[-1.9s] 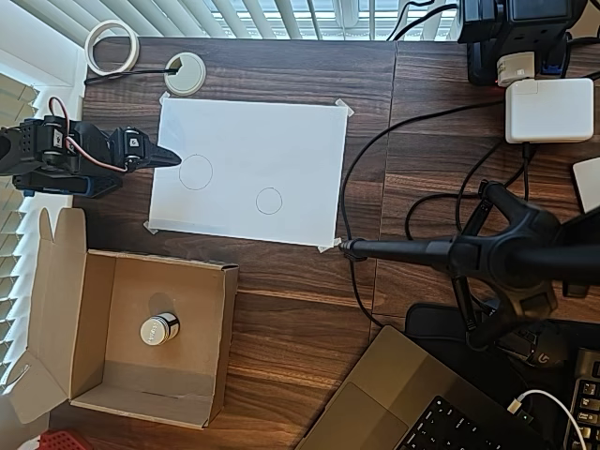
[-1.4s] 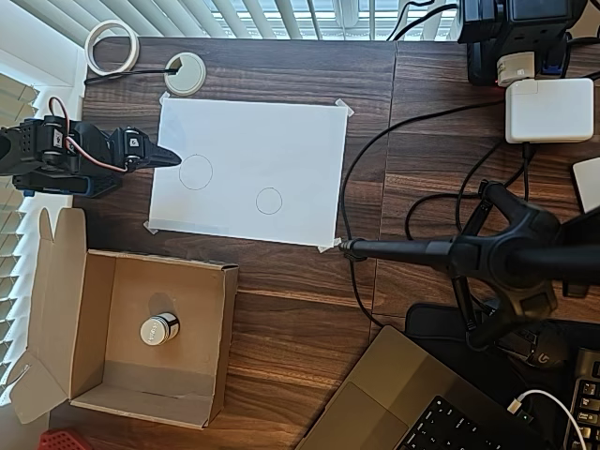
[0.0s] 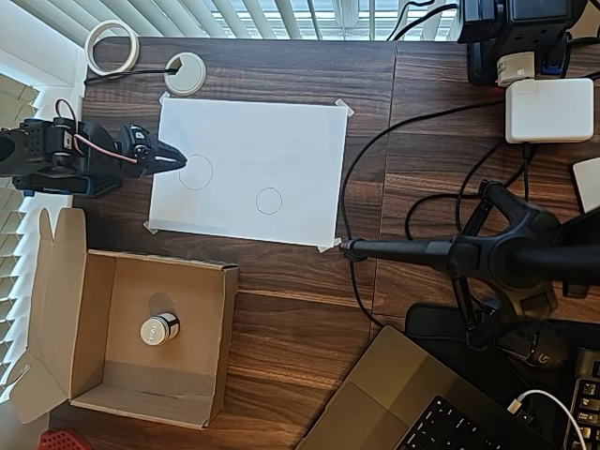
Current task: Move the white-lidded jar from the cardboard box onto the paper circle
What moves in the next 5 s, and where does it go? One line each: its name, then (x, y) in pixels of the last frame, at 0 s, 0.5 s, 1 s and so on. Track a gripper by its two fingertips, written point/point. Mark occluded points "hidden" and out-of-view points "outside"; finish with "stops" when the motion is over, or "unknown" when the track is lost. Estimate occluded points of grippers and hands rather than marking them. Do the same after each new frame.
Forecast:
white-lidded jar: (159, 329) (159, 329) (159, 329) (159, 329) (159, 329) (159, 329) (159, 329) (160, 330) (160, 334) (159, 347) (202, 226)
gripper: (186, 163)/(187, 163) (180, 160)/(182, 154) (164, 254)/(191, 221) (145, 359)/(187, 331) (153, 362)/(189, 333) (155, 353)/(185, 325) (156, 345)/(183, 319) (159, 347)/(184, 324) (162, 346)/(180, 329) (158, 367)/(182, 347) (210, 247)/(223, 219)

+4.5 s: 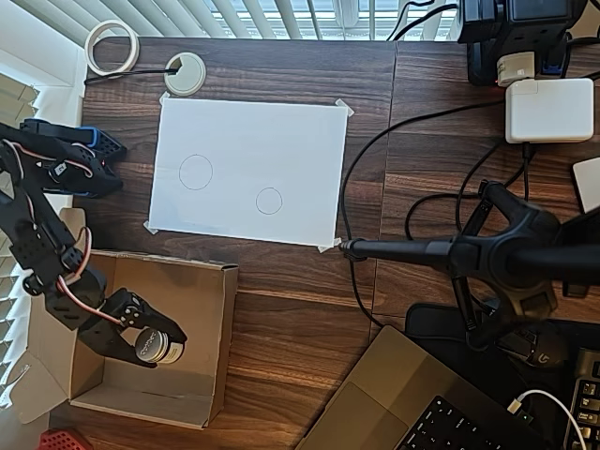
white-lidded jar: (159, 347) (202, 226) (228, 191) (257, 206) (264, 201) stops
gripper: (158, 367)/(182, 347) (210, 247)/(223, 219) (239, 209)/(243, 184) (268, 222)/(272, 198) (275, 216)/(279, 192) (276, 216)/(280, 192) (276, 215)/(280, 188) (284, 219)/(293, 187) (233, 194)/(238, 168) (207, 166)/(210, 160) (186, 164)/(186, 164)

